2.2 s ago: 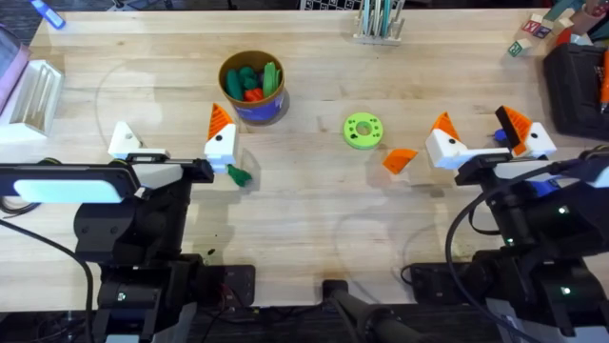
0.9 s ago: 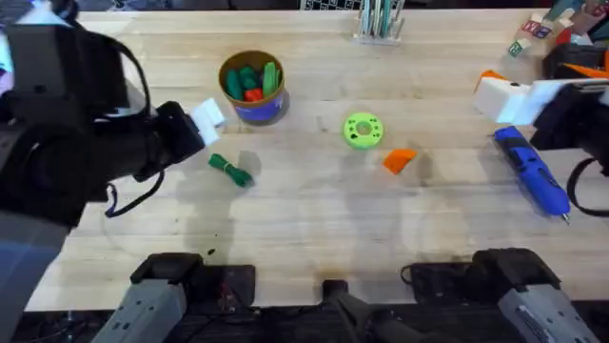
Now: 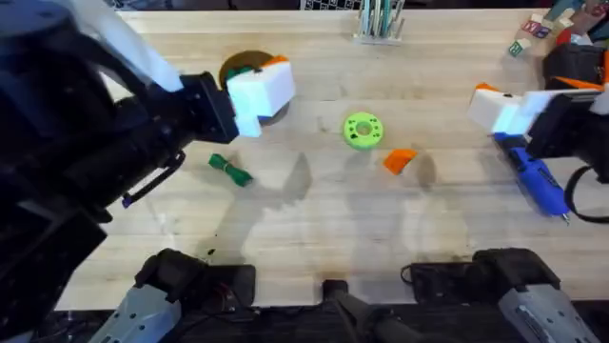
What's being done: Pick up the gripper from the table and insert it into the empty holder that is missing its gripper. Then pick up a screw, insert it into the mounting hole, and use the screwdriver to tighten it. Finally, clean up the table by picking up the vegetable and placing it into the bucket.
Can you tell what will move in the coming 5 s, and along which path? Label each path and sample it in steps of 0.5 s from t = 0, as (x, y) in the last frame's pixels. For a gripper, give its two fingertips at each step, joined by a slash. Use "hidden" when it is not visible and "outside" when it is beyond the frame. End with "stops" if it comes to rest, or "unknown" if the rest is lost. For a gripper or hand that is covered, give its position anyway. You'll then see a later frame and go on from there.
orange gripper finger: (400, 160) (400, 160) (400, 160) (400, 160) (400, 160) (400, 160) (400, 160) (400, 160) (400, 160) (396, 132) (350, 131)
left gripper: (195, 67)/(285, 57) (188, 71)/(288, 76) (188, 83)/(291, 103) (208, 112)/(296, 136) (220, 122)/(301, 149) (231, 124)/(311, 159) (243, 128)/(319, 172) (256, 134)/(326, 187) (261, 136)/(329, 193) stops
right gripper: (479, 85)/(553, 78) (468, 114)/(536, 110) (459, 159)/(518, 153) (456, 183)/(514, 173) (453, 174)/(512, 164) (449, 150)/(507, 141) (433, 143)/(483, 131) (401, 161)/(432, 140) (393, 164)/(407, 149) (392, 132)/(398, 133) (347, 129)/(351, 138)

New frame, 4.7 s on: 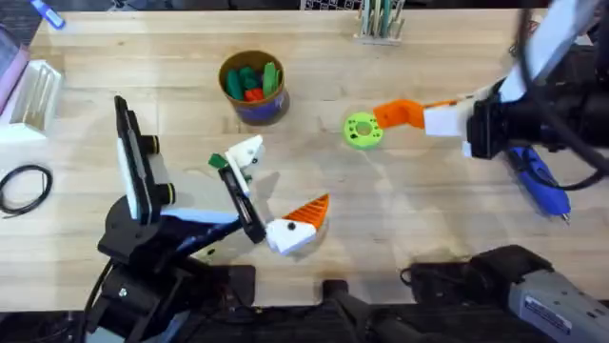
orange gripper finger: (393, 114) (322, 142) (287, 154) (277, 153) (268, 149) (264, 148) (260, 147) (261, 149) (268, 152) stops
left gripper: (261, 136)/(329, 193) (261, 136)/(329, 193) (261, 136)/(329, 193) (258, 135)/(327, 189) (254, 132)/(323, 182) (251, 131)/(322, 179) (248, 130)/(320, 176) (261, 134)/(322, 180) (283, 142)/(327, 188) (297, 147)/(329, 193) (297, 147)/(329, 193)
right gripper: (390, 112)/(394, 120) (318, 140)/(322, 149) (285, 152)/(289, 163) (274, 151)/(278, 161) (263, 148)/(267, 158) (257, 146)/(261, 155) (251, 143)/(255, 153) (262, 126)/(268, 139) (284, 100)/(292, 119) (305, 95)/(316, 110) (324, 122)/(340, 119)

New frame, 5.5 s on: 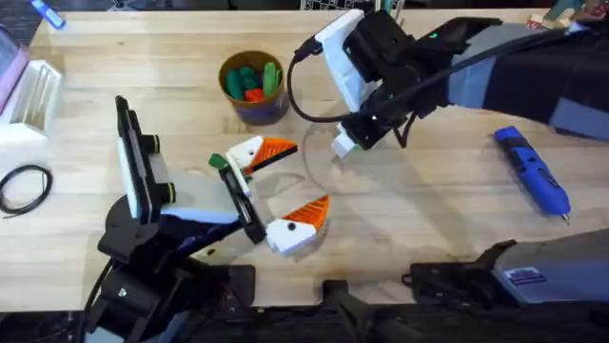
right gripper: (344, 149)/(364, 129) (347, 143)/(360, 130) (350, 139)/(357, 132) (348, 119)/(353, 113) (305, 115)/(310, 111) (264, 142)/(268, 137) (251, 154)/(256, 149) stops

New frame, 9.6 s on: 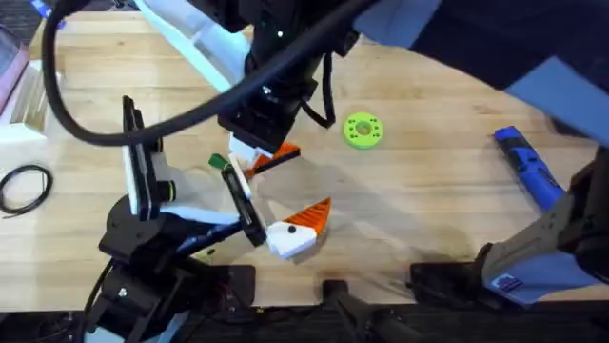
orange gripper finger: (273, 157) (273, 156) (273, 156) (273, 156) (273, 156) (273, 155) (273, 155) (271, 153) (276, 160) (281, 166) (285, 171)
small black screw: hidden hidden hidden hidden hidden (251, 152) (251, 152) (249, 152) (253, 158) (256, 164) (259, 170)
left gripper: (300, 151)/(331, 197) (300, 150)/(330, 196) (300, 150)/(330, 196) (300, 150)/(331, 197) (300, 149)/(331, 197) (300, 149)/(330, 196) (300, 149)/(330, 196) (298, 147)/(330, 194) (302, 153)/(323, 185) (306, 160)/(316, 176) (309, 165)/(310, 169)
right gripper: (248, 153)/(253, 149) (250, 154)/(255, 150) (248, 154)/(253, 150) (248, 155)/(255, 149) (253, 140)/(269, 123) (271, 114)/(298, 87) (310, 155)/(344, 113) (331, 211)/(361, 161) (330, 214)/(355, 163) (330, 217)/(348, 164) (343, 206)/(358, 155)

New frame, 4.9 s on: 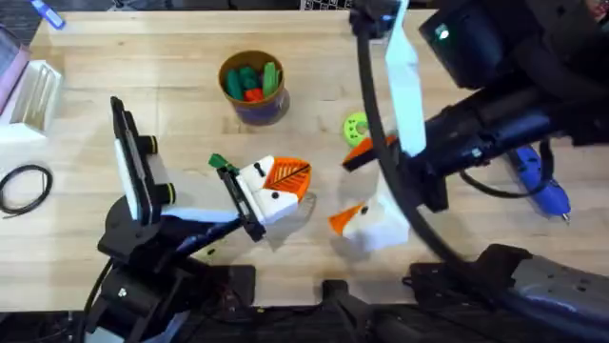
blue electric screwdriver: (533, 173) (533, 173) (533, 173) (533, 173) (533, 173) (533, 173) (522, 171) (493, 120) (465, 68) (363, 39) (282, 40)
right gripper: (329, 220)/(344, 166) (400, 151)/(418, 111) (495, 104)/(515, 75) (521, 120)/(553, 98) (503, 155)/(549, 139) (497, 157)/(545, 151) (500, 151)/(529, 152) (489, 91)/(515, 94) (479, 31)/(501, 37) (403, 0)/(422, 10) outside

